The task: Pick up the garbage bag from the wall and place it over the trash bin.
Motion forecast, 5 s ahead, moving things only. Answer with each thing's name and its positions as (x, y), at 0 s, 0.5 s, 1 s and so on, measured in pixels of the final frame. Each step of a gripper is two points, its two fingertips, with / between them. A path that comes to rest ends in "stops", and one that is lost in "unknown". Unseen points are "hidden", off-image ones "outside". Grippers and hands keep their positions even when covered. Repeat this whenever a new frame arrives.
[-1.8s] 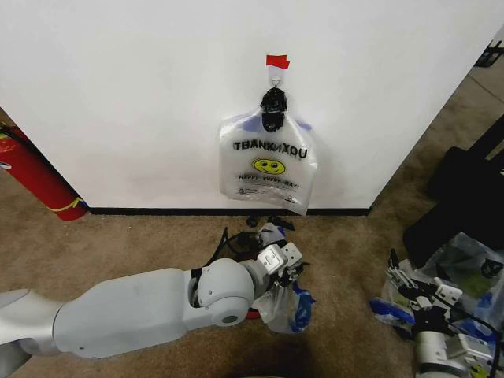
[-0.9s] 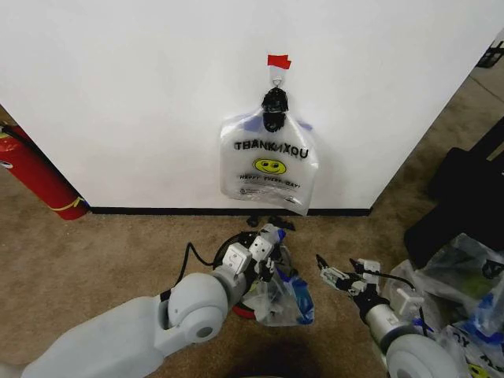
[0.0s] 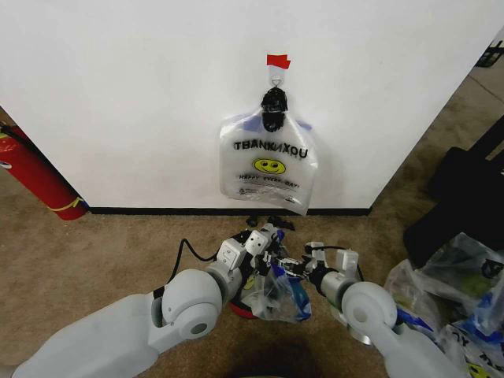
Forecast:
clear plastic garbage bag with blue edges: (276, 280) (276, 281) (278, 281) (272, 269) (265, 265) (264, 264) (265, 263) (268, 264) (265, 264) (265, 262) (267, 259)
red and black trash bin: (253, 276) (254, 276) (257, 277) (264, 277) (267, 276) (269, 277) (272, 279) (277, 279) (275, 279) (275, 276) (277, 272)
robot's left gripper: (273, 245)/(274, 245) (272, 250)/(272, 250) (273, 252)/(273, 252) (250, 240)/(250, 240) (225, 243)/(225, 243) (209, 243)/(209, 243) (211, 262)/(213, 262) (206, 237)/(226, 245) (215, 231)/(243, 246) (212, 241)/(230, 248) (226, 249)/(229, 250)
robot's right gripper: (301, 256)/(276, 255) (287, 258)/(272, 256) (285, 262)/(283, 261) (293, 261)/(292, 261) (295, 263)/(295, 263) (299, 265)/(298, 265) (301, 266)/(301, 266) (306, 266)/(306, 266) (300, 264)/(300, 264) (302, 262)/(302, 262) (304, 260)/(304, 260)

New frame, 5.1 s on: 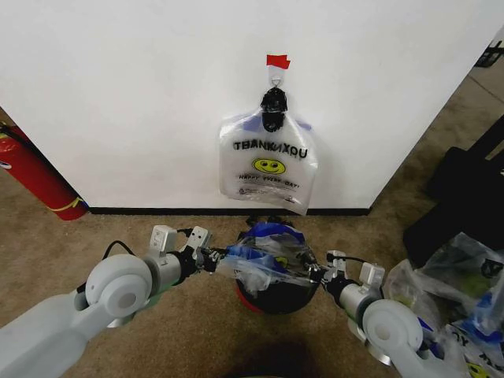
clear plastic garbage bag with blue edges: (268, 258) (273, 254) (273, 258) (272, 258) (278, 261) (281, 269) (273, 278) (271, 279) (269, 279) stops
red and black trash bin: (277, 271) (279, 259) (278, 257) (275, 260) (282, 258) (283, 267) (277, 276) (275, 276) (273, 278) (269, 281) (267, 281)
robot's left gripper: (228, 250)/(228, 250) (248, 283)/(248, 283) (236, 295)/(236, 295) (232, 297)/(232, 297) (231, 278)/(241, 290) (231, 236)/(258, 260) (261, 220)/(283, 241) (268, 228)/(276, 235) (272, 227)/(272, 227) (266, 211)/(266, 211) (246, 216)/(246, 216)
robot's right gripper: (304, 260)/(304, 260) (310, 254)/(309, 254) (311, 252)/(311, 252) (304, 254)/(304, 254) (314, 254)/(314, 254) (314, 258)/(314, 258) (309, 258)/(309, 258) (307, 259)/(307, 259) (306, 259)/(306, 259) (301, 259)/(301, 259) (296, 254)/(296, 254)

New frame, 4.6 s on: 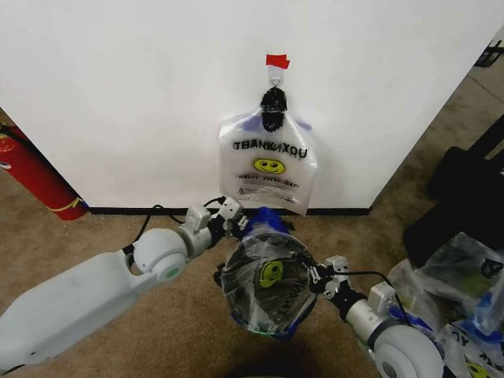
clear plastic garbage bag with blue edges: (268, 276) (266, 278) (264, 279) (274, 265) (289, 239) (293, 228) (298, 224) (299, 221) (301, 220) stops
red and black trash bin: (269, 282) (267, 280) (265, 279) (275, 262) (293, 236) (296, 224) (300, 221) (301, 218) stops
robot's left gripper: (260, 210)/(260, 211) (245, 217)/(245, 217) (243, 220)/(243, 220) (223, 199)/(237, 209) (221, 214)/(252, 223) (247, 259)/(272, 252) (255, 260)/(274, 255) (275, 256)/(278, 255) (268, 260)/(268, 260) (272, 260)/(280, 252) (281, 258)/(284, 255)
robot's right gripper: (301, 256)/(301, 256) (296, 254)/(296, 254) (293, 252)/(293, 252) (303, 248)/(303, 248) (327, 240)/(327, 240) (327, 232)/(327, 232) (333, 227)/(333, 227) (334, 226)/(334, 225) stops

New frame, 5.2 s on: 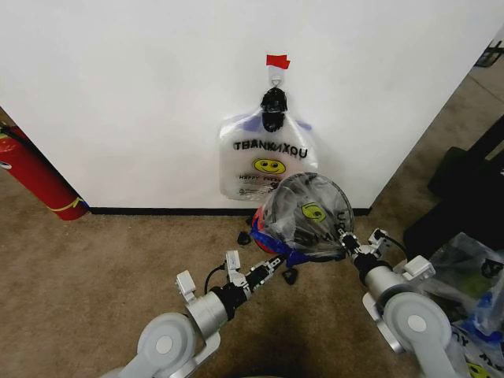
clear plastic garbage bag with blue edges: (303, 220) (302, 222) (298, 226) (296, 230) (299, 233) (288, 237) (282, 239) (286, 238) (290, 237) (287, 239) (288, 241)
red and black trash bin: (305, 218) (305, 217) (299, 221) (298, 226) (301, 231) (289, 236) (282, 239) (286, 238) (290, 237) (287, 239) (288, 241)
robot's left gripper: (286, 255)/(286, 255) (274, 271)/(274, 271) (271, 277)/(271, 277) (256, 278)/(262, 279) (239, 247)/(248, 249) (261, 235)/(261, 235) (282, 229)/(282, 229) (295, 227)/(295, 227) (292, 235)/(292, 235) stops
robot's right gripper: (338, 226)/(338, 226) (338, 226)/(337, 225) (332, 229)/(332, 229) (332, 231)/(332, 231) (336, 233)/(336, 233) (323, 233)/(322, 233) (316, 235)/(316, 235) (323, 234)/(323, 234) (326, 231)/(326, 231) (323, 235)/(323, 235) (321, 236)/(321, 236)

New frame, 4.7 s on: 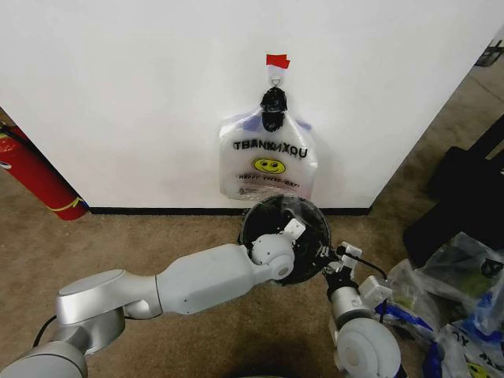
clear plastic garbage bag with blue edges: (287, 239) (289, 241) (290, 242) (290, 241) (290, 241) (287, 245) (280, 261) (274, 271) (272, 276) (273, 281) (274, 282)
red and black trash bin: (287, 239) (289, 241) (290, 242) (290, 241) (290, 241) (288, 244) (281, 259) (275, 269) (273, 274) (273, 278) (274, 280)
robot's left gripper: (292, 235)/(292, 235) (298, 236)/(298, 236) (292, 241)/(292, 242) (289, 253)/(289, 253) (297, 251)/(297, 251) (314, 251)/(314, 251) (250, 203)/(250, 203) (153, 210)/(154, 209) (100, 214)/(122, 212) (101, 226)/(140, 224) (106, 231)/(144, 228)
robot's right gripper: (321, 236)/(321, 235) (323, 237)/(323, 237) (325, 236)/(325, 236) (326, 234)/(325, 234) (325, 234)/(325, 234) (324, 242)/(324, 242) (313, 256)/(313, 256) (306, 261)/(306, 261) (301, 262)/(301, 262) (304, 266)/(300, 264) (313, 269)/(295, 263)

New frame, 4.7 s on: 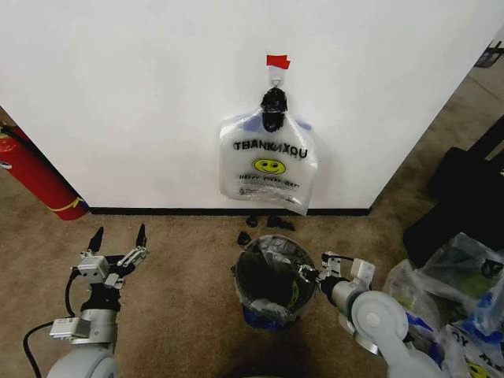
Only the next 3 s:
robot's left gripper: (102, 227)/(140, 225) (107, 231)/(145, 227) (130, 228)/(168, 225) (146, 227)/(185, 227) (150, 229)/(189, 229) (148, 231)/(187, 229) (149, 233)/(188, 231)
robot's right gripper: (306, 267)/(297, 264) (324, 254)/(300, 248) (396, 240)/(356, 235) (416, 255)/(369, 249) (411, 253)/(365, 248) (394, 247)/(350, 245) (395, 251)/(351, 248)

